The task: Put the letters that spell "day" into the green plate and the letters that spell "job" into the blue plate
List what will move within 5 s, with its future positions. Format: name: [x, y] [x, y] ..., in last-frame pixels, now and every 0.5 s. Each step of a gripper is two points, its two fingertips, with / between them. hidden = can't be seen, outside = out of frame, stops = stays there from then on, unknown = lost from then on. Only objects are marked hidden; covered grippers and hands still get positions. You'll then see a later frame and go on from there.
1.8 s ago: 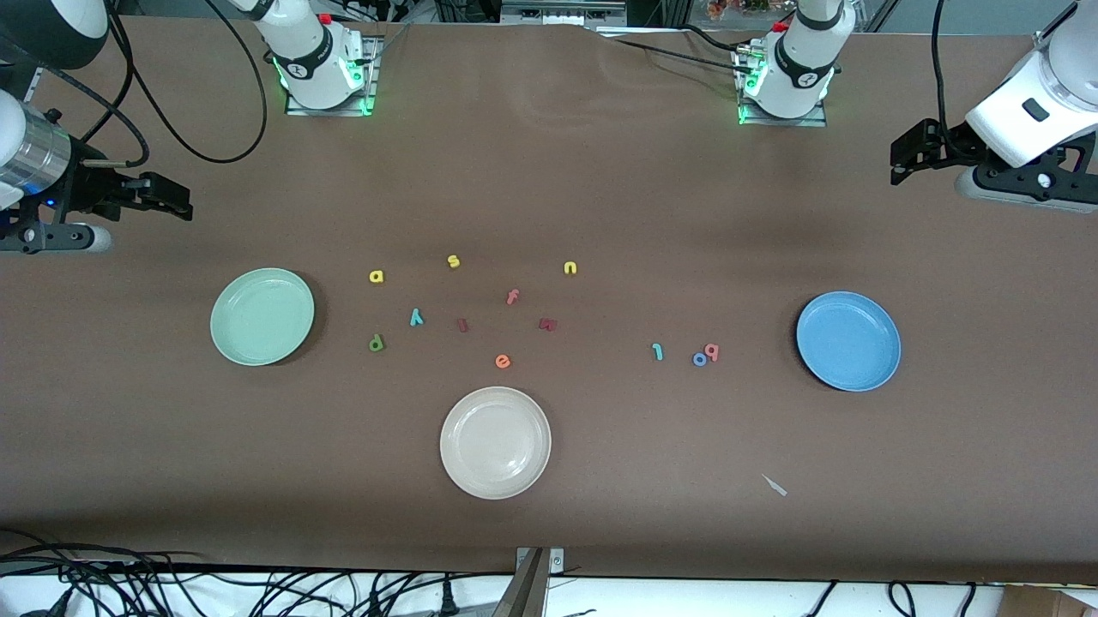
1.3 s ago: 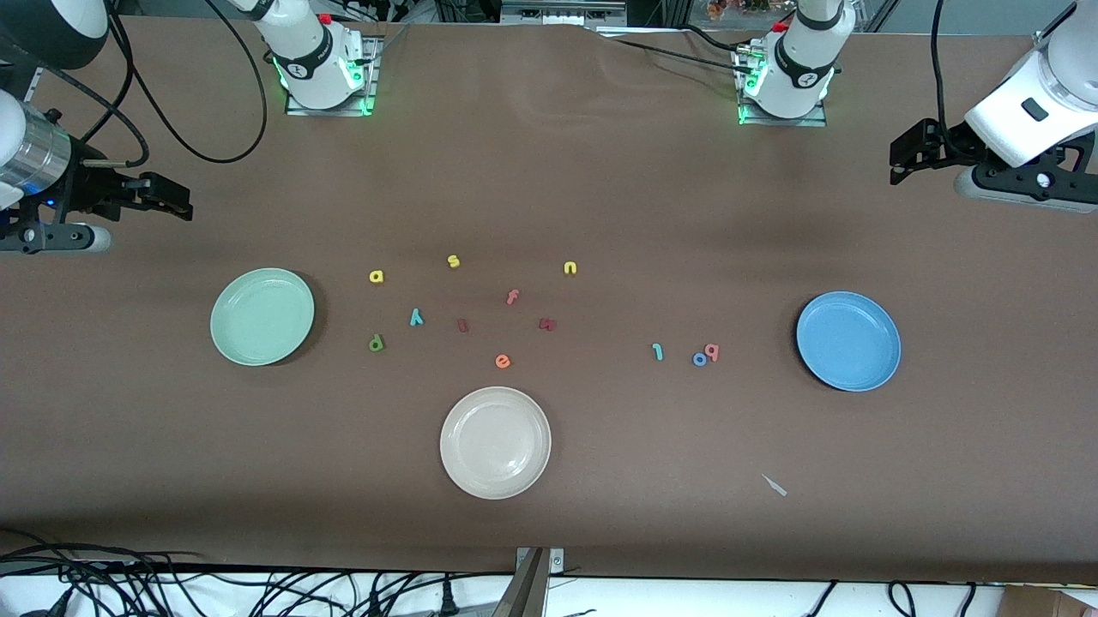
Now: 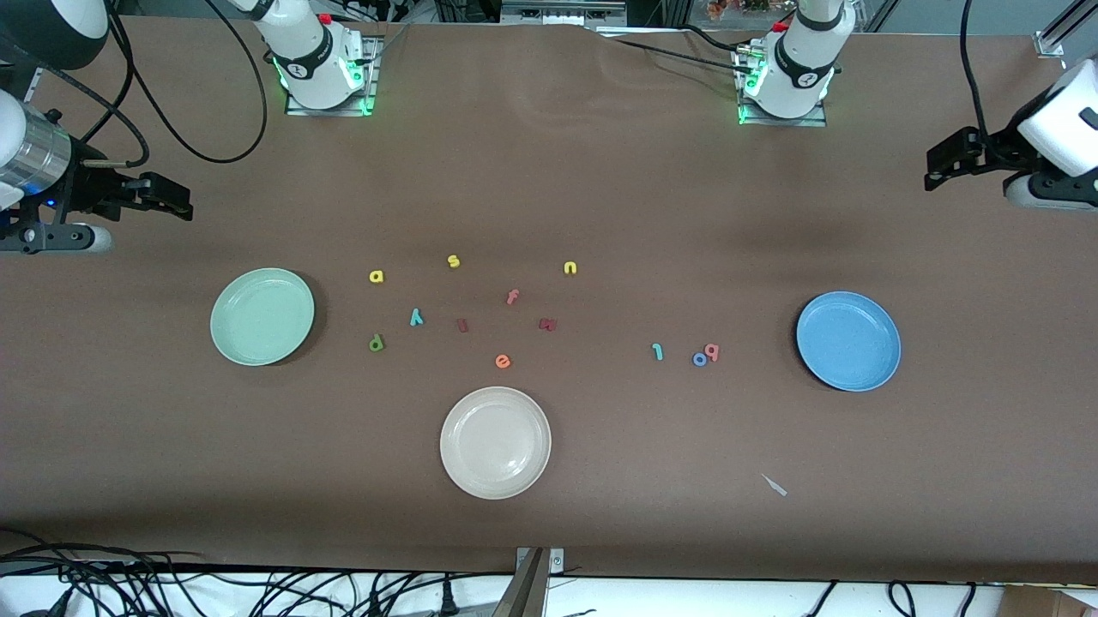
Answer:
robot's right gripper: [122, 215]/[188, 214] [122, 215]/[188, 214] [122, 215]/[188, 214] [122, 215]/[188, 214] [122, 215]/[188, 214] [123, 215]/[189, 215] [127, 217]/[192, 215] [140, 222]/[205, 219] [147, 228]/[210, 225] [153, 231]/[215, 228] [170, 241]/[231, 237]

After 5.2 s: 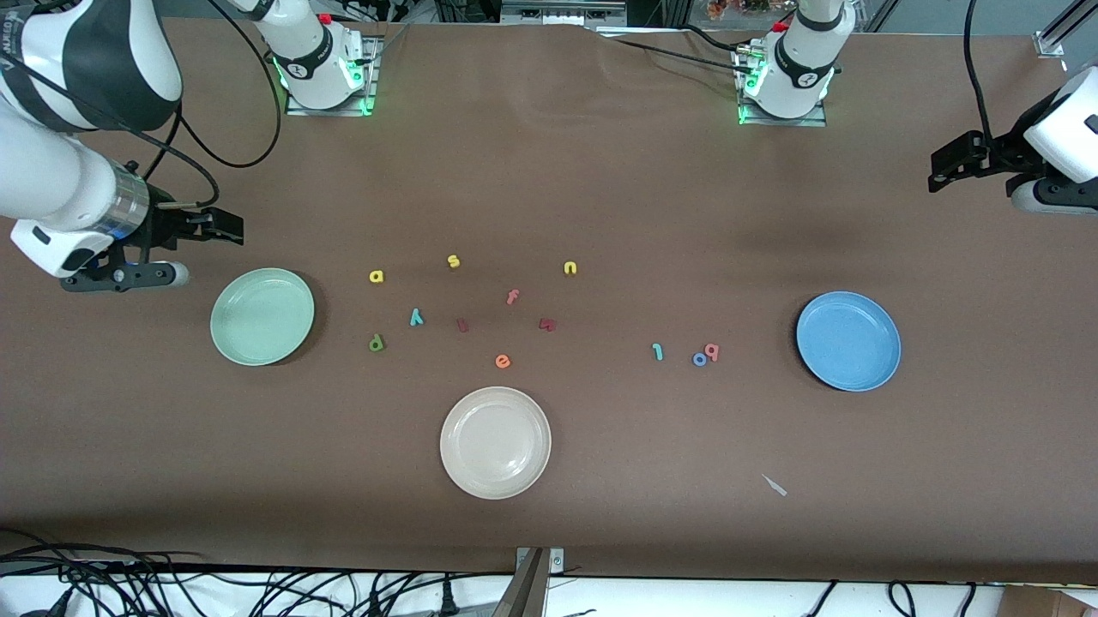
robot's left gripper: [933, 184]/[1005, 189] [934, 184]/[1006, 189] [934, 184]/[1006, 189] [934, 184]/[1006, 188] [934, 185]/[1005, 189] [935, 185]/[1007, 189] [937, 186]/[1009, 190] [921, 184]/[993, 190] [887, 180]/[959, 191] [885, 196]/[953, 207] [897, 193]/[967, 202]
robot's right gripper: [179, 244]/[239, 239] [218, 248]/[276, 247] [275, 253]/[329, 254] [308, 268]/[357, 268] [331, 274]/[377, 275] [353, 271]/[396, 275] [349, 273]/[392, 277] [353, 277]/[390, 280] [359, 277]/[386, 279] stops

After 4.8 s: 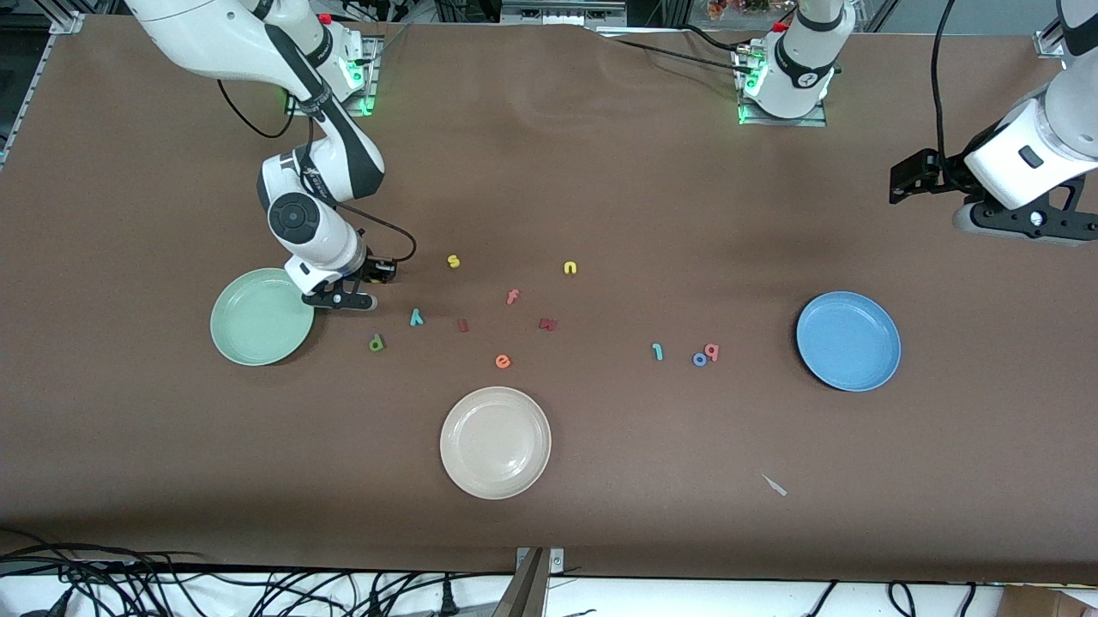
yellow letter a: [376, 276] [376, 276] [376, 276] hidden [288, 326] stops
robot's left gripper: [894, 195]/[962, 205] [894, 191]/[964, 202] [878, 207]/[944, 220] [805, 245]/[868, 261] [733, 271]/[787, 284] [714, 308]/[762, 319] [690, 325]/[735, 338] [692, 340]/[735, 352] [688, 342]/[729, 353] [696, 346]/[718, 352] [704, 349]/[717, 353]
robot's right gripper: [366, 278]/[382, 279] [368, 278]/[381, 279] [361, 281]/[375, 283] [312, 301]/[326, 301] [270, 322]/[291, 319] [272, 330]/[319, 325] [342, 314]/[388, 315] [379, 313]/[424, 315] [388, 316]/[431, 316] [397, 320]/[430, 319] [405, 321]/[425, 320]

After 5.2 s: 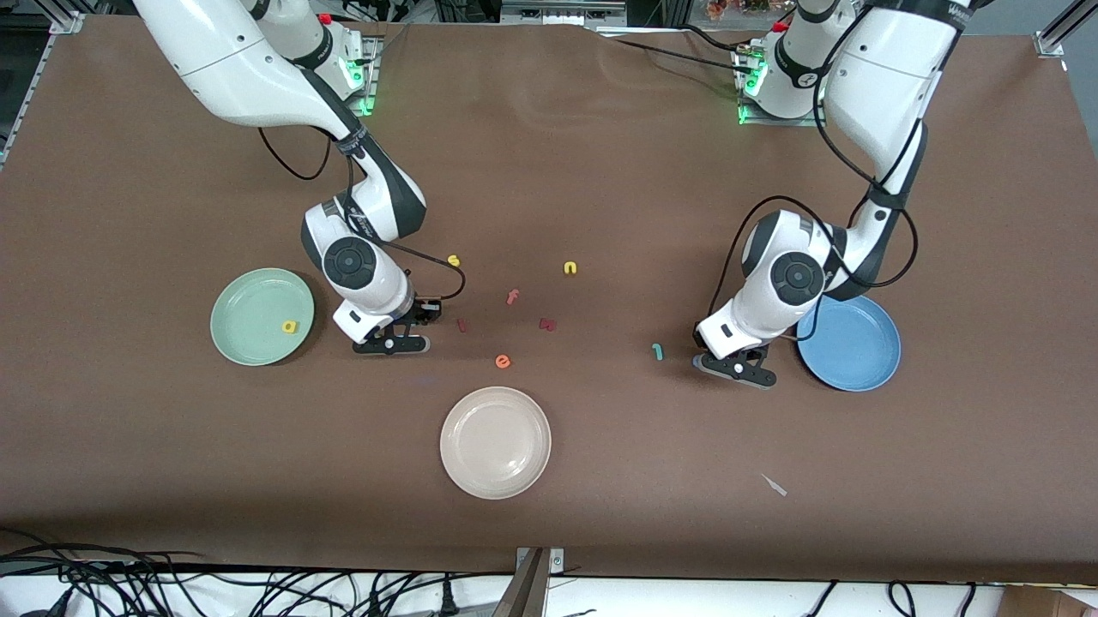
robot's left gripper: [708, 351]/[721, 355] [772, 339]/[786, 342] [857, 322]/[871, 326] [854, 319]/[884, 328] [765, 318]/[796, 330] [692, 333]/[725, 349] [685, 343]/[720, 359] [684, 346]/[714, 359] [685, 350]/[709, 360] [691, 355]/[703, 360] [727, 367]/[740, 373]
robot's right gripper: [408, 321]/[423, 321] [410, 321]/[422, 321] [406, 326]/[419, 326] [354, 331]/[367, 331] [288, 333]/[302, 331] [264, 326]/[278, 323] [258, 328]/[298, 319] [293, 334]/[340, 323] [330, 340]/[375, 326] [352, 347]/[394, 331] [357, 348]/[394, 331]

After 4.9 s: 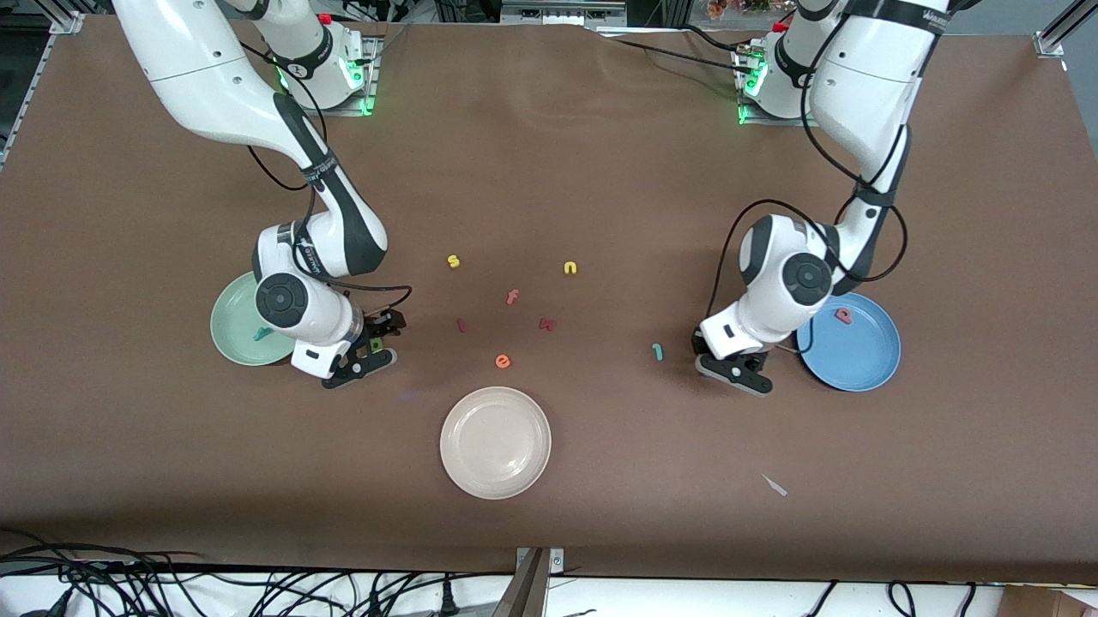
green letter d: [376, 343] [376, 343] hidden hidden hidden hidden hidden [282, 342] [280, 343] hidden hidden
robot's left gripper: [703, 362]/[715, 367] [795, 360]/[808, 366] [823, 333]/[835, 339] [817, 330]/[848, 347] [741, 318]/[783, 342] [737, 318]/[779, 340] [669, 314]/[710, 324] [647, 333]/[688, 333] [640, 347]/[679, 344] [649, 350]/[665, 349] [672, 356]/[679, 356]
robot's right gripper: [354, 349]/[395, 331] [359, 348]/[389, 334] [364, 350]/[385, 340] [367, 350]/[381, 343] [368, 349]/[380, 344] [328, 342]/[341, 337] [275, 325]/[290, 322] [255, 327]/[302, 318] [274, 310]/[324, 303] [264, 285]/[318, 278] [235, 252]/[297, 242]

